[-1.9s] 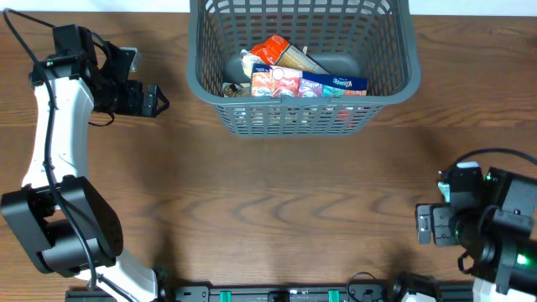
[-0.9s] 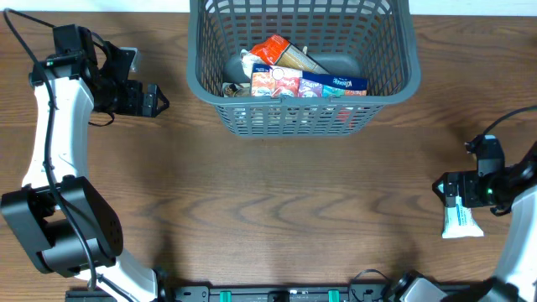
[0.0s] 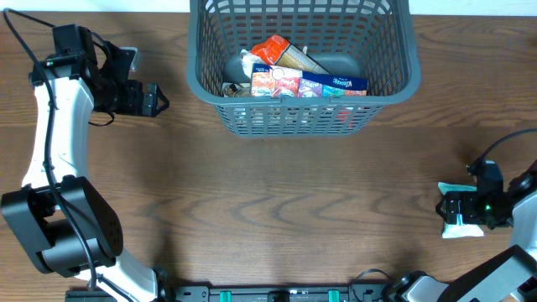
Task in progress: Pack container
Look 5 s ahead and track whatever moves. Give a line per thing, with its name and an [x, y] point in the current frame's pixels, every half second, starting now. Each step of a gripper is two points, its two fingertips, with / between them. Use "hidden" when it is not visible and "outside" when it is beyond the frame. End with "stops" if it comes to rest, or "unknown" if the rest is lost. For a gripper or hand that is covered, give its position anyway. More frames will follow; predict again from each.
teal and white wipes packet: [459, 211] [459, 211] [461, 210] [463, 209] [477, 184] [490, 40] [393, 43] [295, 46] [324, 58] [339, 66] [339, 66]
robot's left gripper: [122, 101]/[160, 104] [123, 103]/[161, 107] [123, 103]/[161, 107] [123, 104]/[161, 107] [124, 106]/[161, 109] [124, 106]/[161, 109] [121, 99]/[159, 103] [112, 87]/[154, 93] [109, 81]/[151, 87] [80, 62]/[133, 68] [96, 117]/[152, 128]
robot's right gripper: [441, 208]/[481, 210] [439, 213]/[478, 218] [438, 212]/[476, 218] [453, 214]/[461, 215] [469, 189]/[470, 189] [484, 37]/[485, 37] [348, 21]/[349, 21] [302, 70]/[305, 62] [307, 63]/[329, 27] [460, 26]/[526, 8] [449, 98]/[515, 85]

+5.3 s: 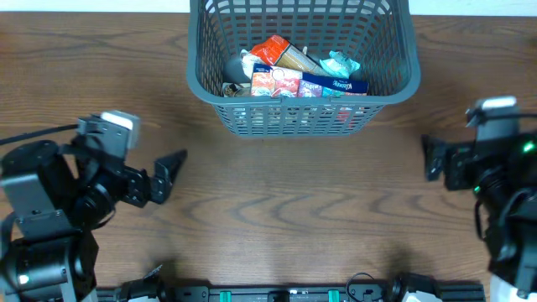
robot's left gripper: [127, 135]/[178, 153] [137, 161]/[187, 185] [134, 164]/[185, 188] stops
robot's right gripper: [425, 141]/[482, 135] [408, 169]/[461, 164] [407, 171]/[459, 165] [406, 172]/[458, 165] [373, 189]/[420, 172] [363, 172]/[409, 158] [376, 170]/[423, 166] [373, 171]/[420, 166] [387, 166]/[432, 170] stops

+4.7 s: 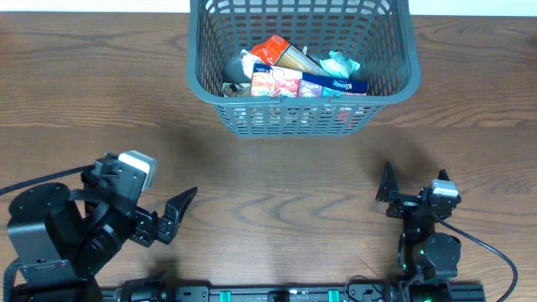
robot's left gripper: [134, 164]/[185, 188] [133, 171]/[184, 194] [144, 182]/[194, 206] [127, 163]/[179, 174] [109, 176]/[158, 170] [109, 177]/[157, 169] [119, 174]/[166, 170] [123, 171]/[171, 171] stops

